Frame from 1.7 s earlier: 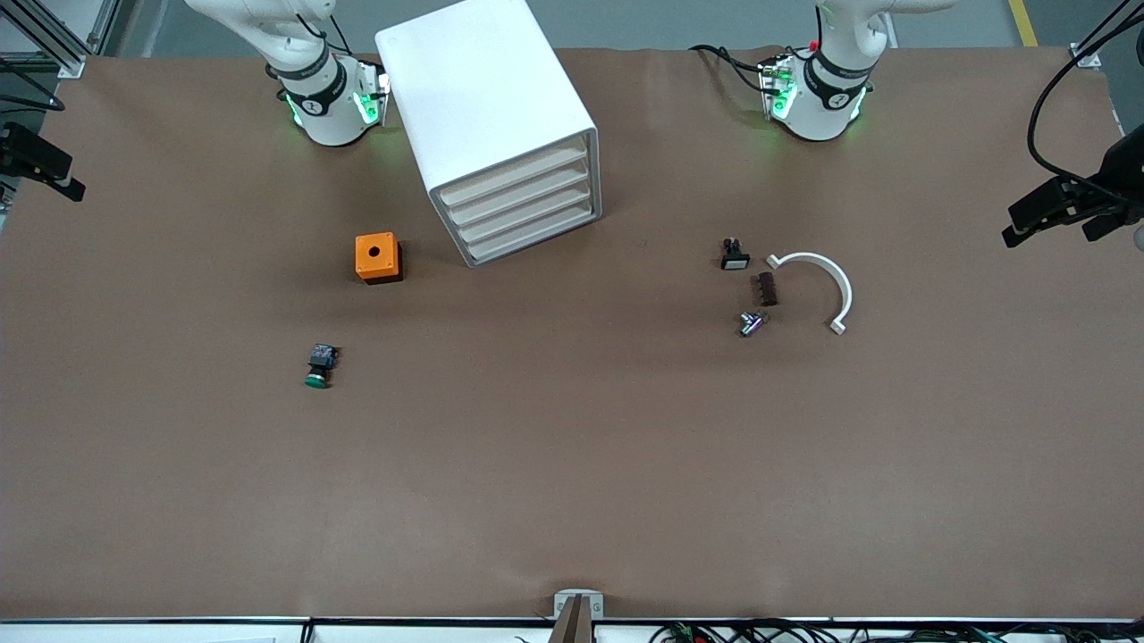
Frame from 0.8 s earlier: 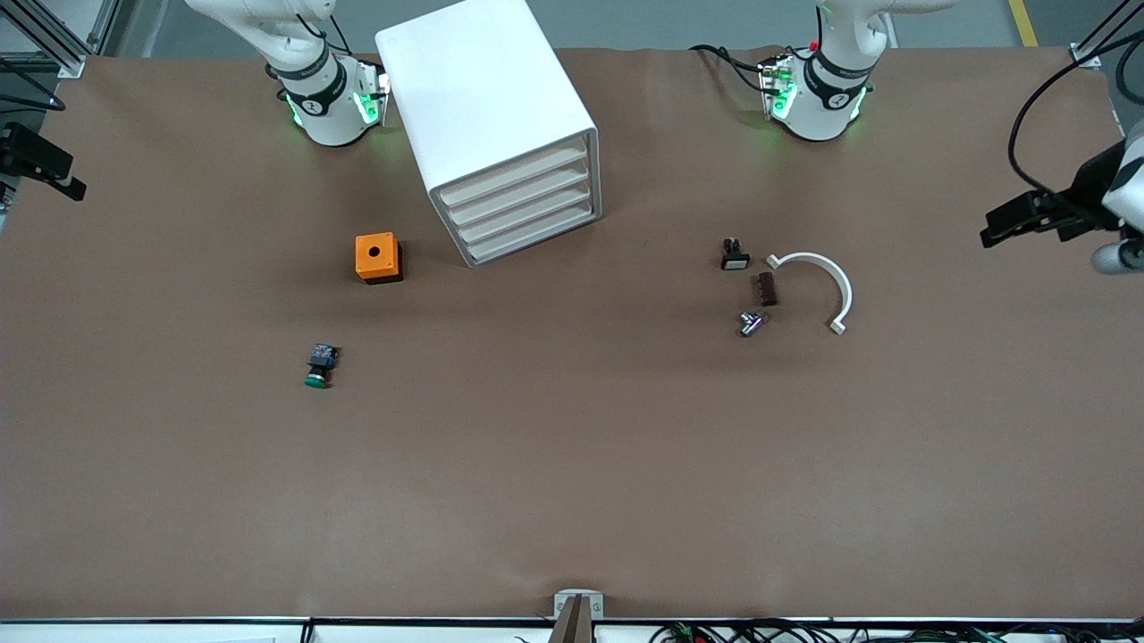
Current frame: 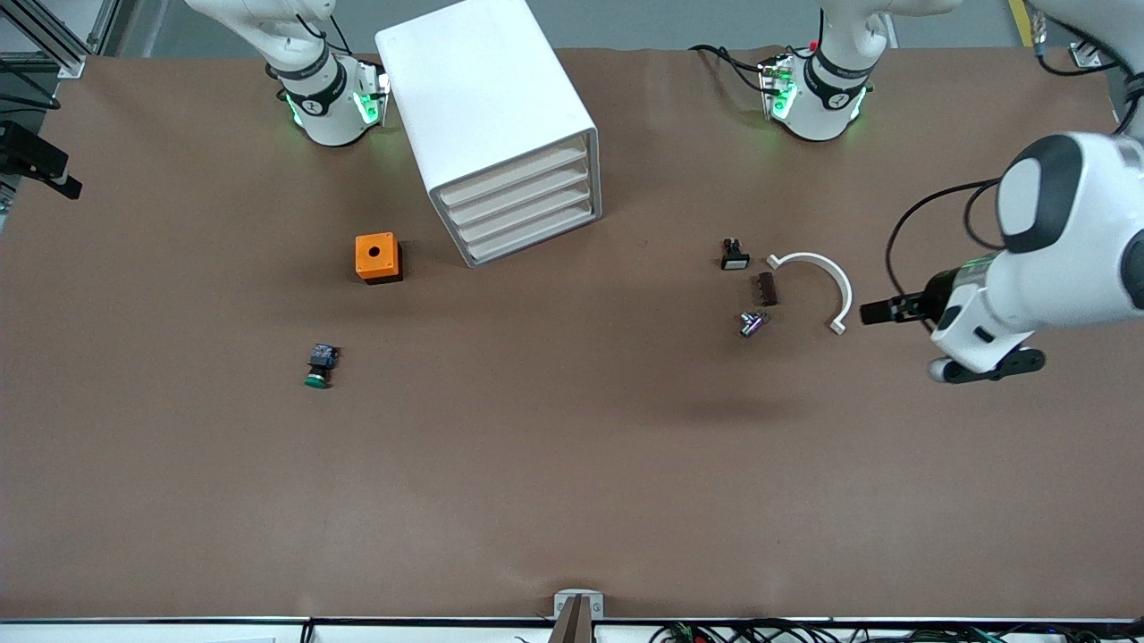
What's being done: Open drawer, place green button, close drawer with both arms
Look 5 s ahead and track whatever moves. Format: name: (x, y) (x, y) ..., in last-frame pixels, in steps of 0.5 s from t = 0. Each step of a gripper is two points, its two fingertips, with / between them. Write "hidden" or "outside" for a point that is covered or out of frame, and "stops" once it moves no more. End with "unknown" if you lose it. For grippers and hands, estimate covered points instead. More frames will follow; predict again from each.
white drawer: (506, 182) (506, 182) (506, 182) (506, 182) (506, 182) (506, 182) (506, 182) (506, 182) (506, 182) (510, 189) (523, 212)
robot's left gripper: (863, 314)/(920, 304) (773, 326)/(819, 301) (683, 326)/(717, 285) (627, 316)/(642, 267) (604, 306)/(606, 261) (579, 266)/(578, 229) (565, 234)/(565, 215) (558, 209)/(558, 192) (554, 191)/(554, 186) (558, 198)/(558, 194) (572, 229)/(572, 224)
robot's right gripper: outside/(76, 193) (0, 194)/(77, 193) (2, 195)/(79, 193) (5, 196)/(81, 194) (21, 215)/(95, 213) (50, 258)/(118, 257) (76, 296)/(139, 295) (190, 342)/(244, 344) (250, 365)/(297, 368) (282, 361)/(327, 365) (293, 355)/(337, 362)

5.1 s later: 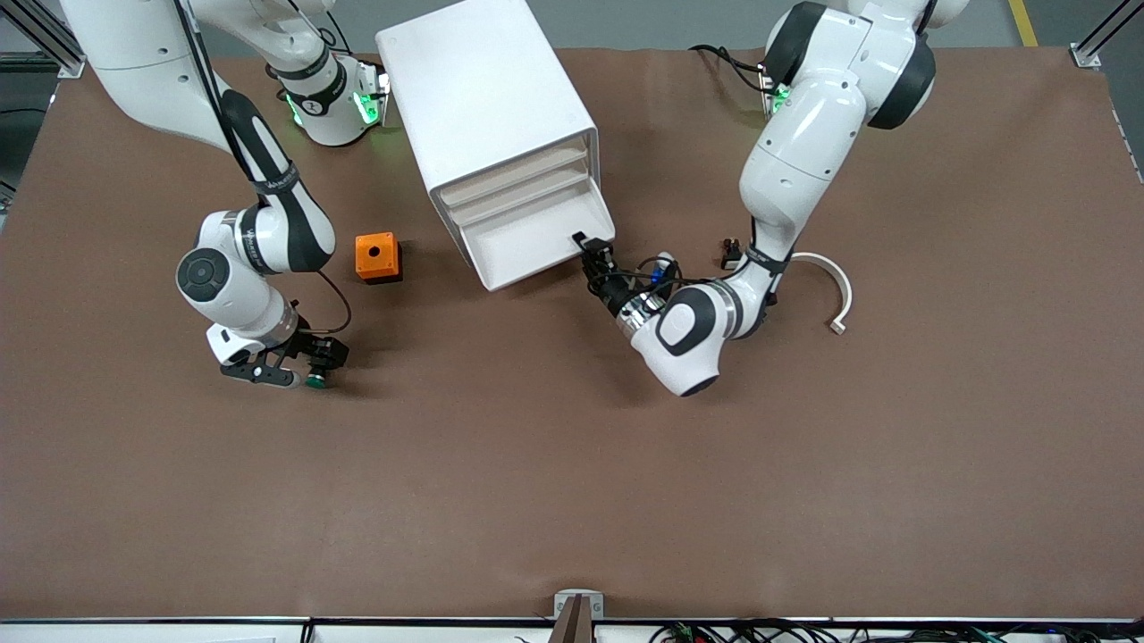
green push button: (322, 366) (322, 366) (322, 366) (325, 366) (351, 353) (442, 307) (511, 261) (554, 236) (560, 243) stops
white drawer: (526, 218) (532, 231) (539, 245) stops
robot's left gripper: (575, 237)/(575, 231) (595, 268)/(595, 262) (599, 276)/(599, 261) (609, 300)/(616, 264) (630, 326)/(653, 284) (649, 378)/(678, 338) (649, 412)/(682, 377) (645, 408)/(684, 377) (626, 394)/(669, 368) stops
robot's right gripper: (294, 354)/(338, 361) (298, 352)/(339, 362) (318, 355)/(336, 361) (321, 355)/(339, 361) (348, 334)/(368, 344) (450, 287)/(467, 301) (516, 242)/(532, 256) (553, 226)/(569, 238) (560, 227)/(576, 239) (560, 230)/(575, 243) (552, 224)/(585, 247)

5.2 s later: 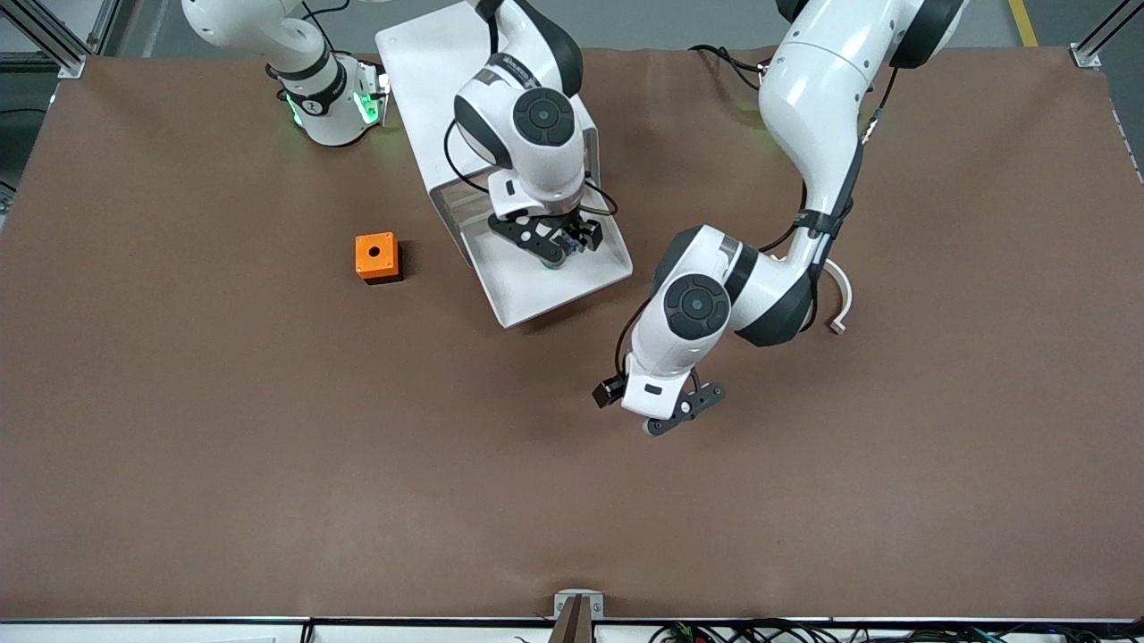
white drawer: (542, 250) (542, 250) (542, 250) (541, 250) (539, 245) (526, 221) (515, 201) (509, 188) stops
robot's left gripper: (610, 396)/(653, 371) (590, 378)/(631, 351) (570, 353)/(610, 327) (552, 325)/(593, 303) (547, 311)/(588, 291) (528, 287)/(571, 269) (514, 266)/(556, 250) (504, 249)/(546, 232) (505, 234)/(546, 218) (503, 236)/(544, 219) (524, 294)/(565, 271)
robot's right gripper: (536, 223)/(580, 245) (434, 261)/(493, 271) (248, 292)/(314, 287) (115, 265)/(186, 260) (116, 266)/(187, 262) (95, 263)/(166, 262) (77, 238)/(152, 236) (26, 214)/(104, 218) (24, 203)/(104, 205) (29, 199)/(107, 201) (40, 183)/(116, 185)

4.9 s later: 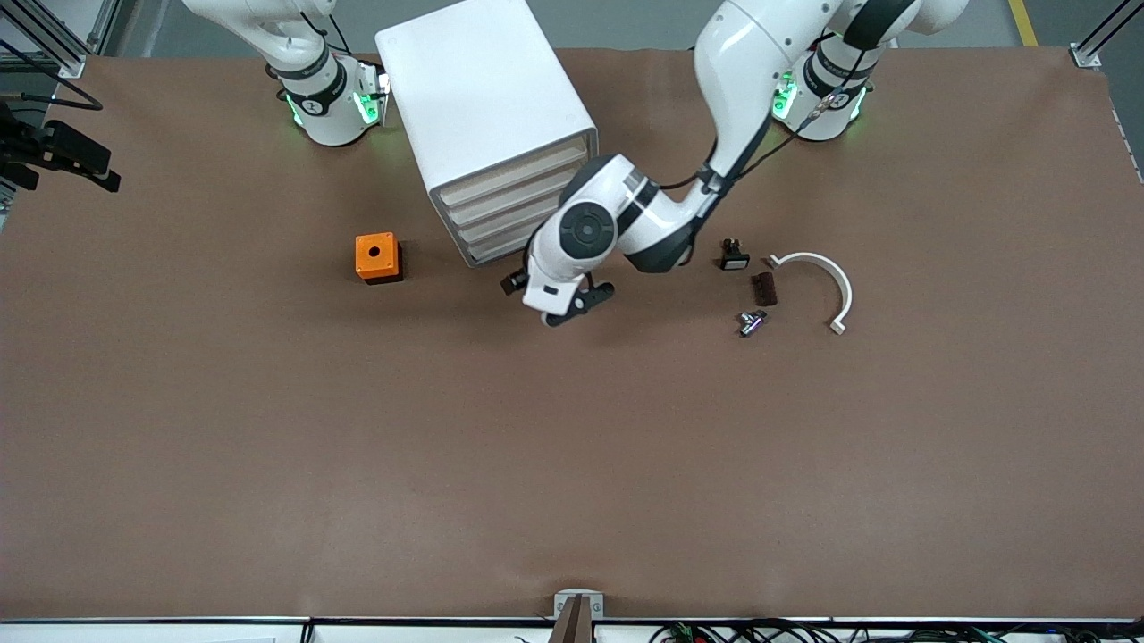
robot's left gripper: (515, 281)/(556, 259) (581, 343)/(620, 313) (687, 349)/(724, 310) (738, 351)/(774, 308) (781, 329)/(832, 308) (871, 296)/(927, 285) (915, 286)/(976, 277) (941, 274)/(1004, 267) (946, 270)/(1010, 262) (972, 261)/(1041, 254) (993, 248)/(1066, 241)

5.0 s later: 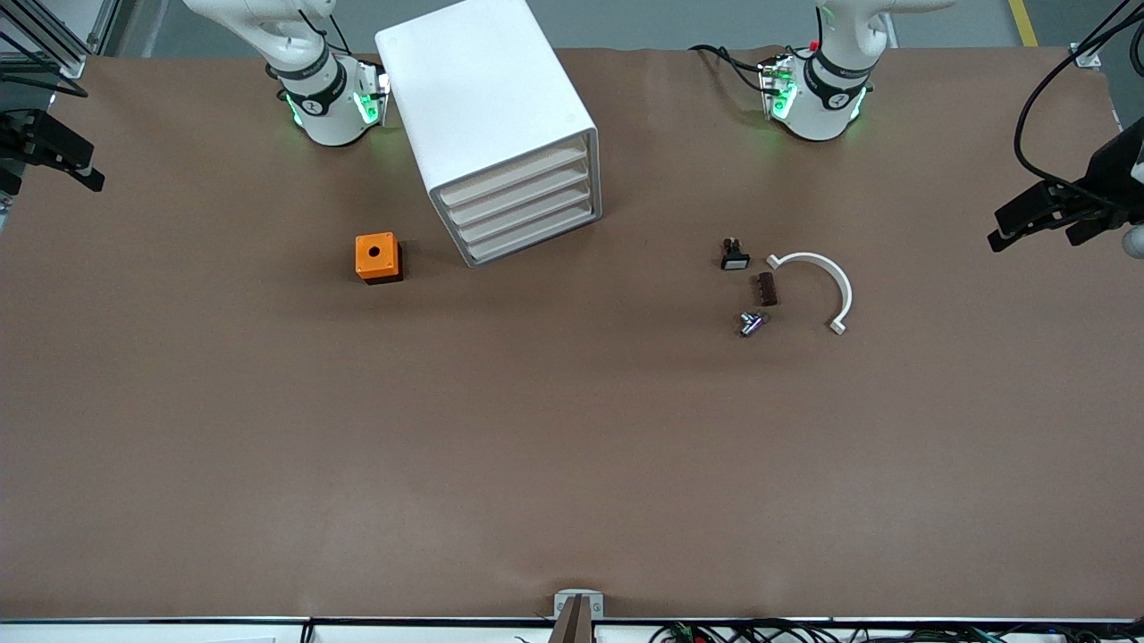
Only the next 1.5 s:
robot's left gripper: (994, 246)/(1066, 239) (986, 237)/(1061, 230) (990, 222)/(1065, 215) (990, 221)/(1066, 214)

